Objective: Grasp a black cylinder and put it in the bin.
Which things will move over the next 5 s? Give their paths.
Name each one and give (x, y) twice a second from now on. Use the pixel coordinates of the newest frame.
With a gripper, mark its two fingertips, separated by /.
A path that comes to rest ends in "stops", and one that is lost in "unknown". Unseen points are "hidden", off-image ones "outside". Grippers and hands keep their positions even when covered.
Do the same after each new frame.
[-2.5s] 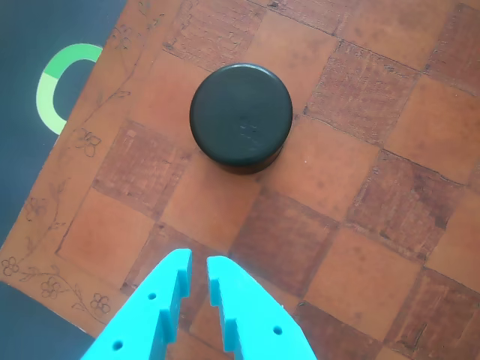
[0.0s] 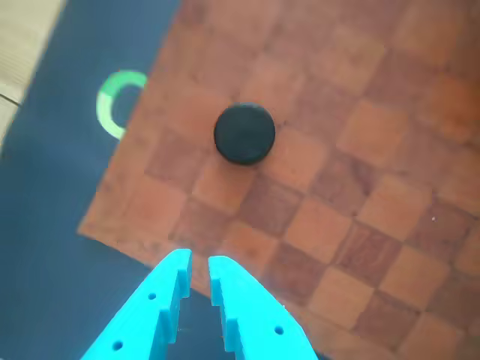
black cylinder: (245, 133) (250, 162) (263, 227) (268, 255) (261, 272) (249, 272) (247, 272) (247, 272) (247, 272) (247, 272) (248, 188)
turquoise gripper: (185, 251)/(217, 258) (185, 251)/(217, 258) (185, 251)/(340, 254) (185, 251)/(342, 254) (184, 251)/(327, 253) (183, 251)/(308, 252) (183, 251)/(306, 252) (183, 251)/(306, 252) (183, 251)/(306, 252) (183, 251)/(306, 252) (185, 251)/(377, 260)

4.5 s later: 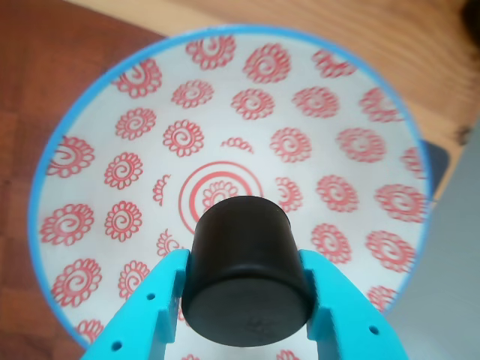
black cylinder: (247, 272) (248, 188) (274, 175) (300, 163) (320, 152) hidden hidden hidden hidden hidden hidden
turquoise gripper: (183, 251)/(306, 252) (185, 251)/(377, 260) (185, 251)/(319, 259) (185, 251)/(261, 259) (185, 251)/(215, 258) stops

